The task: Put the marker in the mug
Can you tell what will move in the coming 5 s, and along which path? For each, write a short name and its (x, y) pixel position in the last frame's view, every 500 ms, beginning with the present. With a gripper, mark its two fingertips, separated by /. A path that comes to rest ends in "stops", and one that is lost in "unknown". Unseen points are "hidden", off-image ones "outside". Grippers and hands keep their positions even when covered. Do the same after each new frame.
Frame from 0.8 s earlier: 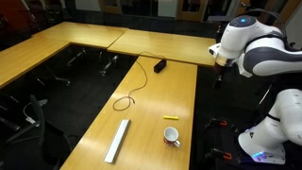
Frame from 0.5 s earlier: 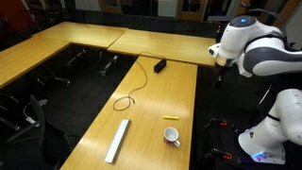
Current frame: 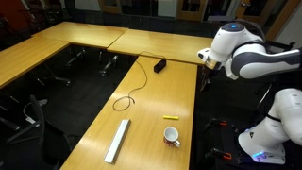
gripper: (202, 80)/(202, 91) (185, 93)/(185, 103) (175, 103)/(176, 113) (175, 104)/(175, 114) (172, 108)/(172, 117) (169, 111)/(169, 120) (167, 115)/(167, 119) (164, 118)/(165, 120) (164, 118)/(166, 120) (168, 123)/(171, 124) (171, 125)/(174, 126)

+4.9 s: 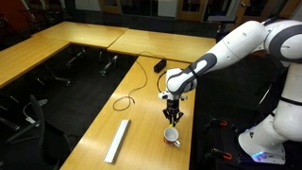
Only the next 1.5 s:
gripper: (171, 125)/(174, 126) (169, 127)/(172, 128) (169, 131)/(172, 131) (167, 133)/(170, 133)

